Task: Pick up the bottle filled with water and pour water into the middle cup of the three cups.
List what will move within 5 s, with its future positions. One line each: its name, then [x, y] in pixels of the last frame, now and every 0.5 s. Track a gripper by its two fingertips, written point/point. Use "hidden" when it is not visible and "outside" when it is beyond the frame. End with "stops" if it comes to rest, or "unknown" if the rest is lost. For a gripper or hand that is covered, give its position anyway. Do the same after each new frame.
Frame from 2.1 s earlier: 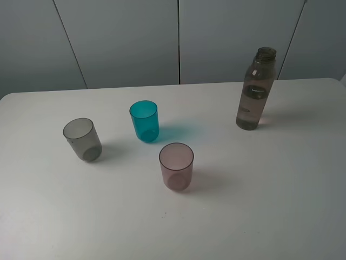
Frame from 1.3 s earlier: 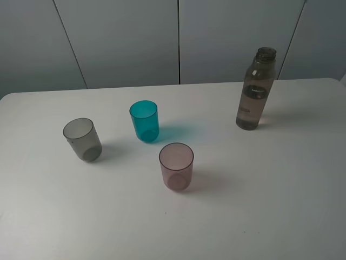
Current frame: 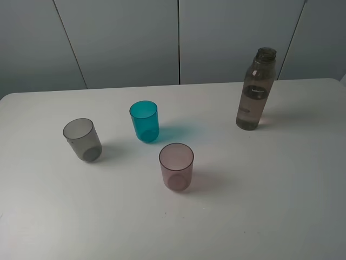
black robot gripper: outside outside [293, 71]/[304, 66] [260, 94]/[276, 90] [248, 112]/[266, 108] [241, 114]/[263, 111] [236, 112]/[262, 110] [233, 104]/[261, 103] [233, 102]/[262, 101] stops

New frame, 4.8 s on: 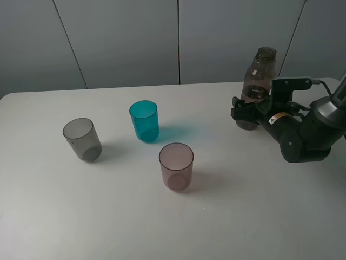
smoky transparent water bottle: [256, 89] [256, 89] [258, 89] [258, 89] [258, 81] [259, 72] [239, 48] [222, 30] [198, 31] [177, 41] [165, 53]
black robot gripper: [234, 100]/[262, 100] [235, 103]/[263, 102] [237, 102]/[263, 101] [237, 101]/[263, 101] [237, 94]/[263, 94] [236, 86]/[263, 86] [217, 66]/[243, 63] [201, 52]/[226, 47] [181, 54]/[205, 47] [165, 65]/[185, 54] [156, 74]/[174, 60]

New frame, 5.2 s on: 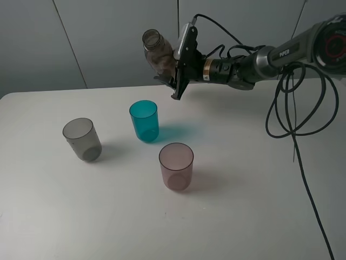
smoky transparent water bottle: [162, 56] [158, 62] [157, 69] [156, 74] stops
black robot gripper: [154, 77]/[172, 61] [151, 79]/[168, 54] [153, 83]/[165, 59] [155, 86]/[160, 62] [157, 85]/[156, 62] [157, 83]/[155, 61] [157, 80]/[153, 58] [158, 79]/[152, 58] [159, 77]/[152, 57] stops

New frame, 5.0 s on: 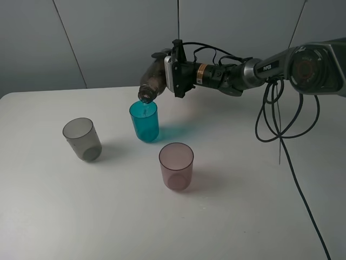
smoky transparent water bottle: [155, 75] [155, 75] [155, 73] [155, 72] [155, 72] [155, 72] [155, 71] [155, 69] [155, 69] [155, 68] [156, 58]
black robot gripper: [159, 75]/[151, 56] [159, 74]/[151, 55] [160, 71]/[150, 53] [160, 70]/[150, 52] [160, 69]/[149, 51] [161, 68]/[149, 51] [161, 67]/[148, 50] [161, 65]/[148, 48] [161, 65]/[148, 48] [158, 68]/[149, 48] [153, 68]/[159, 42]

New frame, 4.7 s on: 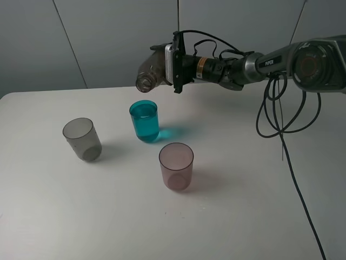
smoky transparent water bottle: [155, 67] [158, 53] [179, 22] [219, 14] [255, 29] [263, 50] [259, 70] [254, 81] [255, 84] stops
black robot gripper: [156, 70]/[150, 48] [152, 66]/[165, 39] [166, 42]/[185, 25] [199, 34]/[225, 26] [230, 51]/[259, 48] [237, 71]/[266, 70] [236, 87]/[264, 87] [233, 96]/[259, 96] [235, 98]/[260, 98] stops

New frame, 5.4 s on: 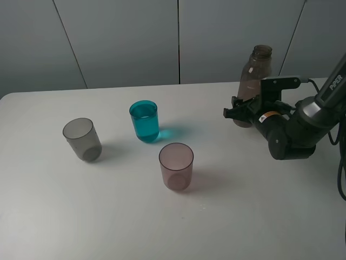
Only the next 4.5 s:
black robot gripper: [233, 100]/[258, 100] [231, 100]/[260, 100] [229, 101]/[261, 99] [234, 100]/[263, 97] [242, 98]/[267, 92] [261, 98]/[278, 84] [308, 99]/[323, 88] outside outside outside

